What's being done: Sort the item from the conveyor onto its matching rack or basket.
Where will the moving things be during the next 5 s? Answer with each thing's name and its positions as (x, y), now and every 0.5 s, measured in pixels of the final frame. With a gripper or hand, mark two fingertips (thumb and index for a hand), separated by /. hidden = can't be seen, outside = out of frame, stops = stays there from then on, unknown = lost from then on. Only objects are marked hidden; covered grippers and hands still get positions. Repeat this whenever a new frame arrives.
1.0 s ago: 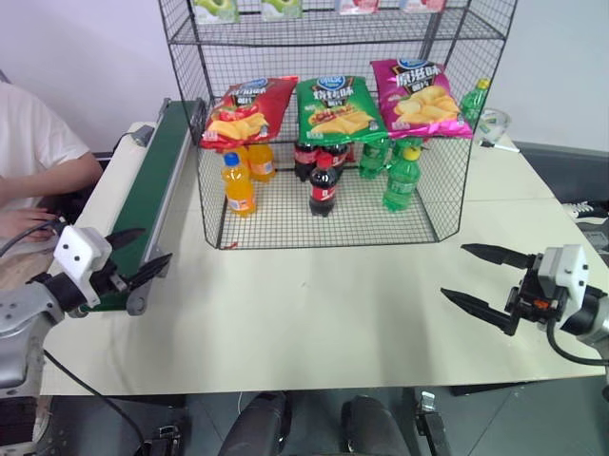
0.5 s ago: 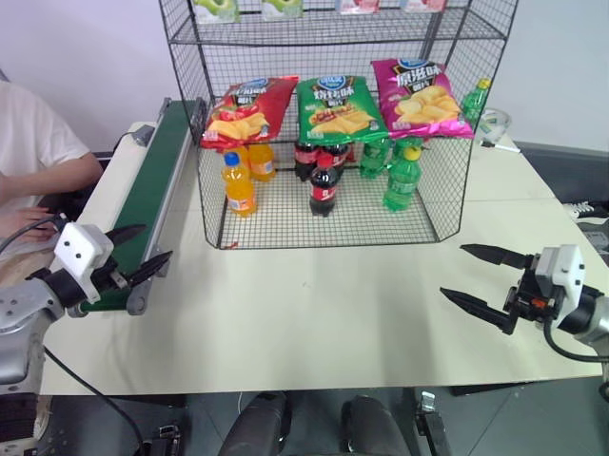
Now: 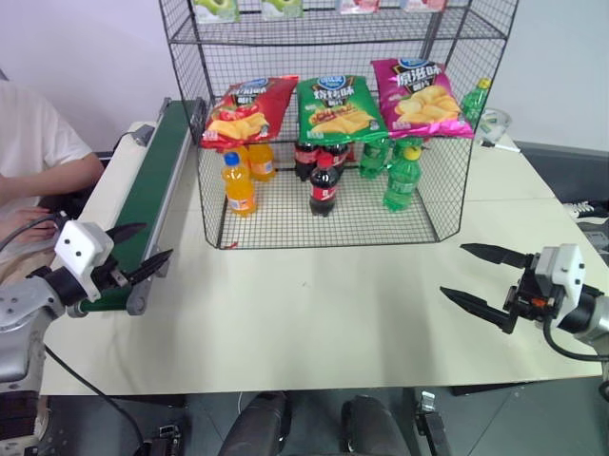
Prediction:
red chip bag: (247, 113) (247, 113) (226, 104) (176, 80) (162, 83) (176, 118) (169, 135) (161, 155) (153, 177) (142, 203) (132, 232)
left gripper: (147, 223)/(174, 249) (151, 222)/(177, 247) (159, 222)/(184, 247) (163, 221)/(189, 246) (165, 225)/(190, 249) (166, 230)/(190, 254) (161, 234)/(185, 257) (150, 239)/(178, 261) (128, 256)/(157, 283) (111, 277)/(135, 304) (62, 288)/(87, 313)
right gripper: (460, 245)/(440, 287) (458, 242)/(437, 282) (457, 235)/(434, 275) (452, 230)/(428, 270) (447, 229)/(424, 269) (447, 228)/(422, 267) (442, 229)/(420, 269) (433, 232)/(413, 272) (401, 243)/(388, 286) (358, 263)/(356, 313) (356, 254)/(354, 302)
human hand on the left: (50, 209)/(59, 220) (97, 175)/(105, 194) (162, 103)/(164, 112) (137, 65)/(130, 48) (148, 80)/(143, 70) (134, 139)/(134, 129) (60, 164)/(64, 157) (26, 172)/(29, 181) (15, 172)/(20, 185) stops

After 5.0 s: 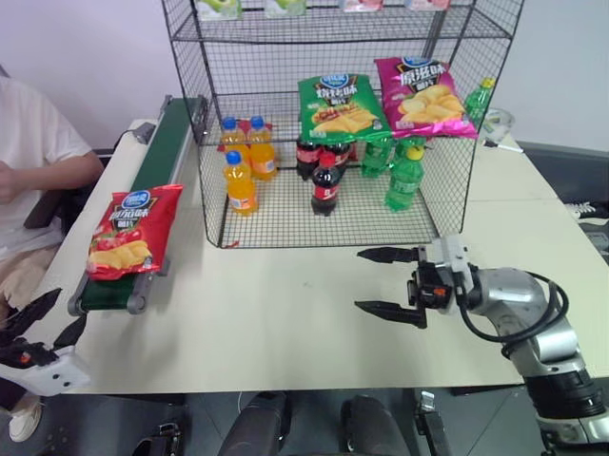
red chip bag: (132, 232) (120, 269) (115, 274) (108, 225) (179, 170) (234, 113) (238, 103) (237, 105) (236, 108) (234, 111) (239, 111)
left gripper: (62, 288)/(87, 313) (86, 287)/(111, 310) (102, 288)/(111, 302) (96, 225)/(103, 241) (163, 160)/(168, 178) (216, 108)/(222, 125) (228, 101)/(235, 116) (239, 108)/(251, 130) (249, 116)/(267, 144) (213, 158)/(238, 182) (147, 212)/(177, 226)
right gripper: (356, 254)/(354, 302) (357, 249)/(352, 296) (362, 247)/(355, 294) (377, 219)/(359, 263) (405, 179)/(369, 215) (410, 171)/(369, 204) (407, 172)/(365, 204) (407, 172)/(366, 205) (406, 172)/(367, 207) (417, 184)/(381, 219) (440, 207)/(407, 243)

